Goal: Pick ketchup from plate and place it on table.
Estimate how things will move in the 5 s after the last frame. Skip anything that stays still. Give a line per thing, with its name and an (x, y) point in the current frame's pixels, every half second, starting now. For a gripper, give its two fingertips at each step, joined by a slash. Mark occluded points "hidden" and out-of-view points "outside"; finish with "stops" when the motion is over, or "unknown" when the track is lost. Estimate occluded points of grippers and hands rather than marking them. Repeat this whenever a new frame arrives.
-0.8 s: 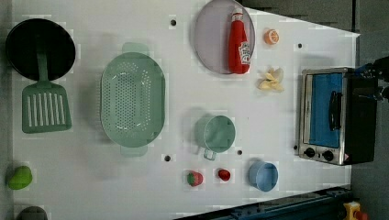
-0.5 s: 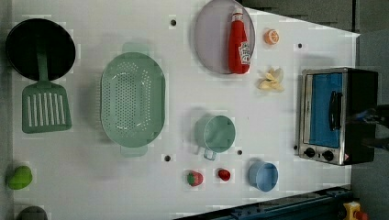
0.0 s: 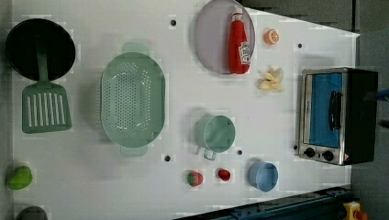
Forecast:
red ketchup bottle: (239, 43) (239, 43) (239, 43) (239, 43) (238, 43) (239, 37) (242, 35) (279, 43) (316, 51) (350, 60) (313, 81)
black robot gripper: (367, 97)/(378, 123) (314, 86)/(329, 106) (262, 74)/(280, 90) (241, 63)/(256, 72) (231, 53)/(242, 57) (224, 50)/(233, 54) (227, 49)/(234, 53) (261, 57)/(268, 61) (295, 65)/(302, 68) (327, 73)/(334, 77) (295, 93)/(301, 95)

